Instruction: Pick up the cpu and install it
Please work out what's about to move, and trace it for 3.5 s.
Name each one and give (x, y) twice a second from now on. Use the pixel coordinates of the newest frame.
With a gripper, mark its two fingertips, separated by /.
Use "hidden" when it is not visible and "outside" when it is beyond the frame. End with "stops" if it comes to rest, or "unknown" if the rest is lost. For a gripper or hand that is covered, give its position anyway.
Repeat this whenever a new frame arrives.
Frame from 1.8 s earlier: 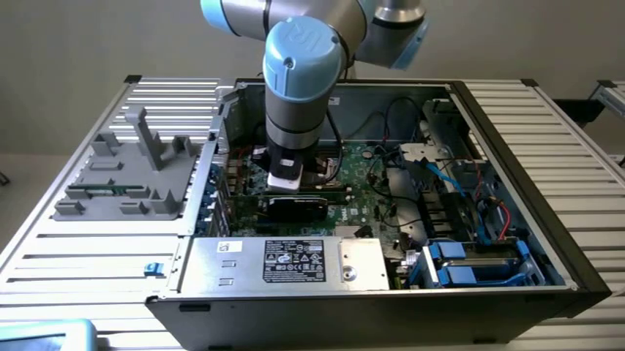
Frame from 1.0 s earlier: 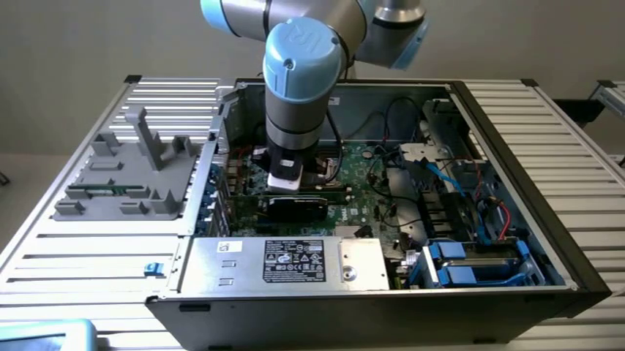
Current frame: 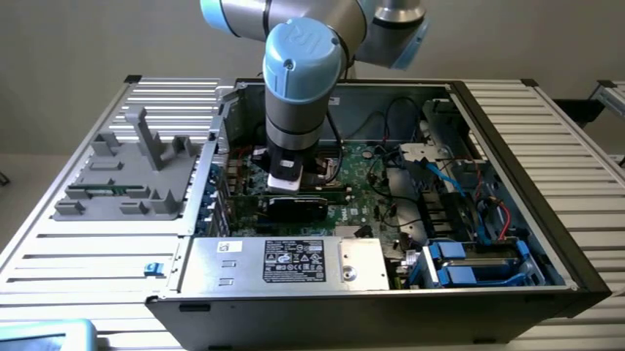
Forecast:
gripper: (288, 182)/(288, 182) (288, 182)/(288, 182) (287, 176)/(288, 176) (287, 167)/(288, 167) (289, 158)/(289, 159) (293, 155)/(293, 155) stops

